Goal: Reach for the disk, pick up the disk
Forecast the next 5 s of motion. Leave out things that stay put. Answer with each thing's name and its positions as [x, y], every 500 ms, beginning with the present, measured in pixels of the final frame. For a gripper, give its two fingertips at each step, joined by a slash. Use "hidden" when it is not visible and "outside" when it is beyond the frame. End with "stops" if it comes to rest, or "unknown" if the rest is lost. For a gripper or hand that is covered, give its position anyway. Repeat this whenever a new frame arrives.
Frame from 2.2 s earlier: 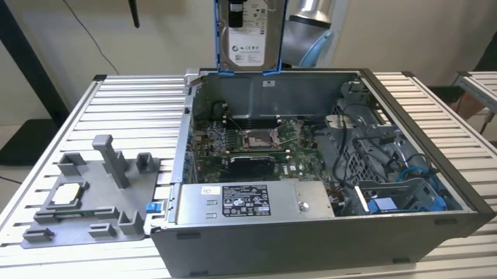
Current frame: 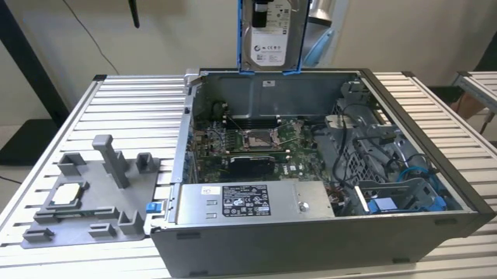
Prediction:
hard disk in blue caddy: [273, 29] [279, 29] [286, 29] [293, 29] [300, 29] [306, 29] [313, 29] [319, 29] [324, 29] [330, 29] [335, 29]
gripper: [274, 31]/[274, 31] [280, 30]/[280, 30] [287, 30]/[287, 30] [293, 30]/[293, 30] [299, 30]/[299, 30] [306, 30]/[306, 30] [312, 30]/[312, 30] [317, 30]/[317, 30] [323, 30]/[323, 30] [328, 30]/[328, 30] [333, 29]/[333, 29]

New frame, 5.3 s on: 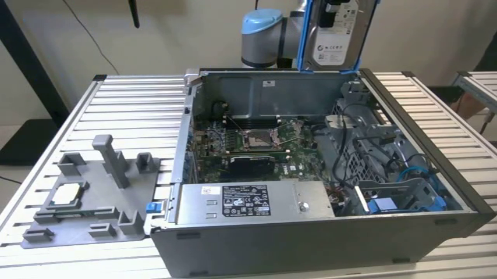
hard disk in blue caddy: [339, 29] [343, 29] [348, 29] [354, 29] [359, 29] [363, 29] [366, 29] [370, 29] [374, 29] [378, 29] [383, 29]
gripper: [335, 29]/[335, 29] [340, 29]/[340, 29] [344, 29]/[344, 29] [350, 29]/[350, 29] [354, 29]/[354, 29] [358, 29]/[358, 29] [361, 29]/[361, 29] [365, 29]/[365, 29] [369, 29]/[369, 29] [374, 29]/[374, 29] [378, 28]/[378, 28]

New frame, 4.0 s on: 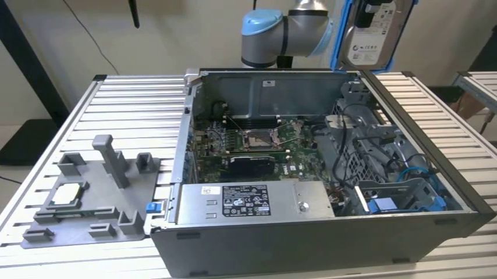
hard disk in blue caddy: [374, 29] [378, 29] [383, 29] [387, 30] [389, 31] [392, 32] [395, 35] [398, 37] [400, 38] stops
gripper: [369, 29]/[369, 29] [374, 29]/[374, 29] [378, 28]/[378, 28] [380, 28]/[380, 28] [382, 30]/[382, 30] [387, 34]/[387, 34] [390, 37]/[390, 37] [392, 39]/[392, 39] [393, 40]/[393, 40] [395, 41]/[395, 41] [396, 43]/[396, 43]

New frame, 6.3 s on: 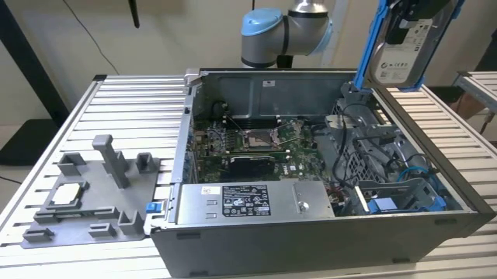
hard disk in blue caddy: [407, 43] [408, 44] [410, 45] [412, 46] [415, 48] [419, 52] [423, 55] [427, 58] [429, 60] [434, 64] [437, 66]
gripper: [399, 46]/[399, 46] [400, 47]/[400, 47] [401, 48]/[401, 48] [403, 50]/[403, 50] [406, 53]/[406, 53] [410, 57]/[410, 57] [413, 60]/[413, 60] [416, 63]/[416, 63] [419, 66]/[419, 66] [423, 69]/[423, 69] [426, 72]/[426, 72]

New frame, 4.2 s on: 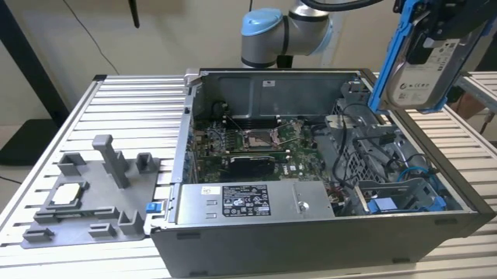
hard disk in blue caddy: [430, 60] [435, 65] [438, 67] [441, 74] [444, 82] [445, 93] [444, 107] [441, 116] [439, 123] [437, 124] [435, 125]
gripper: [421, 67]/[421, 67] [424, 70]/[424, 70] [428, 74]/[428, 74] [432, 81]/[432, 81] [438, 91]/[438, 91] [439, 103]/[439, 103] [438, 115]/[438, 115] [436, 125]/[436, 125] [436, 133]/[436, 133] stops

